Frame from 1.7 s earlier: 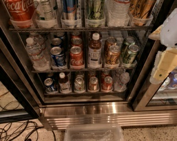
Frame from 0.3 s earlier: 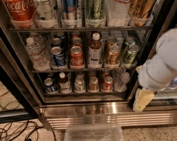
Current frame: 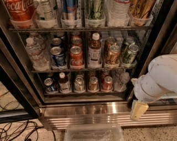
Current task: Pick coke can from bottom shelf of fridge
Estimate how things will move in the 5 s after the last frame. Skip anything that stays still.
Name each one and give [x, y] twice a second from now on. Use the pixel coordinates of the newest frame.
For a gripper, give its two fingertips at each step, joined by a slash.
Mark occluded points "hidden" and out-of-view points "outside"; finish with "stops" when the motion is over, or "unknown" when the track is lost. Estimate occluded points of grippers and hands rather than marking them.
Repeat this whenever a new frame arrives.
robot gripper: [133, 120]/[132, 80] [131, 124]/[132, 84] [126, 130]/[130, 94] [119, 134]/[127, 102] [116, 134]/[126, 103] [112, 131]/[125, 102] [107, 124]/[123, 98] [103, 118]/[123, 95] [102, 115]/[124, 96] [101, 114]/[124, 96] [100, 111]/[123, 93]

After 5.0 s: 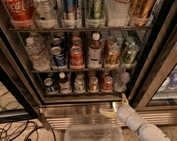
robot gripper: [100, 111]/[123, 93] [97, 105]/[121, 90] [97, 100]/[119, 88] [98, 96]/[116, 87] [99, 94]/[114, 87] [100, 92]/[114, 86] [100, 91]/[114, 85] [100, 89]/[114, 85] [101, 88]/[114, 84] [101, 86]/[115, 82] [100, 85]/[115, 81]

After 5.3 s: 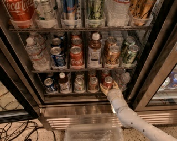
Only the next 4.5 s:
red coke can: [107, 84] [107, 84] [107, 84] [108, 81] [109, 80] [109, 81] [109, 83] [107, 91] [103, 97] [97, 104]
red coke can: [105, 76] [105, 76] [105, 76] [105, 76] [105, 76] [106, 76] [106, 78] [107, 83] stops
robot gripper: [100, 84]/[114, 81] [100, 84]/[114, 81] [100, 84]/[114, 81] [101, 82]/[115, 79] [101, 81]/[115, 78] [101, 82]/[115, 79] [101, 85]/[115, 81] [99, 94]/[113, 87] [95, 101]/[109, 93] [89, 109]/[102, 99]

